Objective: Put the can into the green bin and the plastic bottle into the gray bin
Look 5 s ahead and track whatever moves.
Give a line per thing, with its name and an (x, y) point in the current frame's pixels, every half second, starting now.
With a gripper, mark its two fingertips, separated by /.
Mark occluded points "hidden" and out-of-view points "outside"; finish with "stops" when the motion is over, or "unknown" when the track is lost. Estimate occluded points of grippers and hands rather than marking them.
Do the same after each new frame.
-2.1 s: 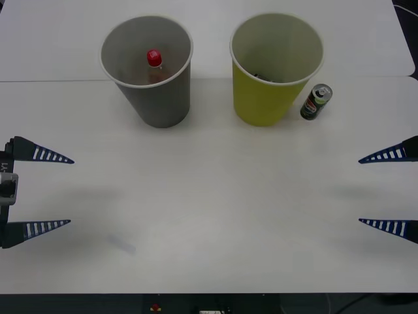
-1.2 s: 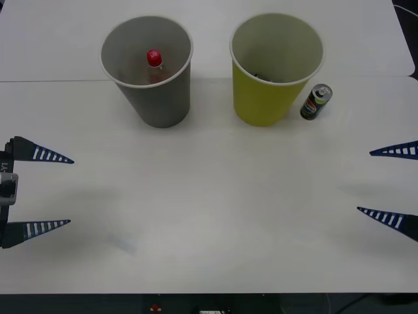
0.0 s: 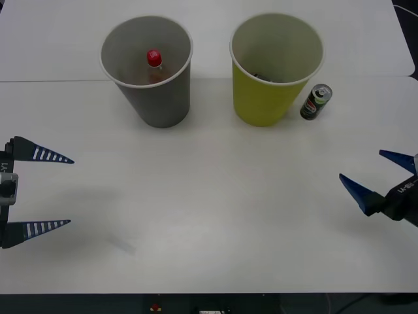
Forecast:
robot's right gripper: (344, 176)/(380, 154) (338, 157)/(380, 142) (329, 152)/(371, 144) (317, 141)/(355, 134) (307, 129)/(345, 124) (304, 117)/(341, 114) (304, 106)/(341, 105) (305, 100)/(341, 99) (301, 95)/(337, 95) (309, 95)/(327, 95) (319, 95)/(322, 95)

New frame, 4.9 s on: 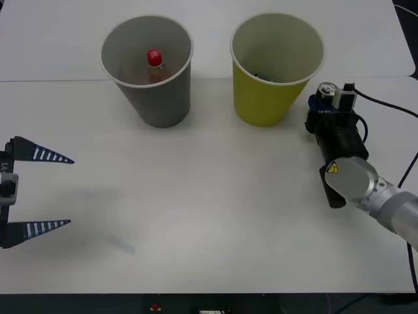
black Pepsi can: (321, 101) (330, 104) (349, 111) (374, 115) (385, 107) (369, 77) (353, 47) (332, 40) (308, 49) (283, 57) hidden
robot's right gripper: (318, 95)/(320, 95) (325, 98)/(328, 98) (341, 105)/(344, 104) (361, 110)/(364, 109) (368, 100)/(370, 99) (360, 73)/(363, 72) (344, 43)/(346, 41) (310, 30)/(312, 29) (283, 27)/(285, 26) (272, 29)/(285, 22) (271, 34)/(305, 12)

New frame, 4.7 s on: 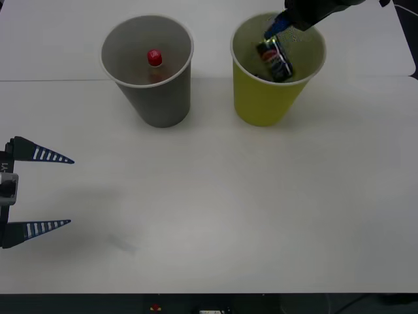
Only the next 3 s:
robot's right gripper: (268, 32)/(290, 19) (279, 28)/(312, 6) (314, 51)/(338, 20) (344, 107)/(358, 59) (361, 159)/(367, 105) (376, 195)/(380, 140) (382, 207)/(385, 153)

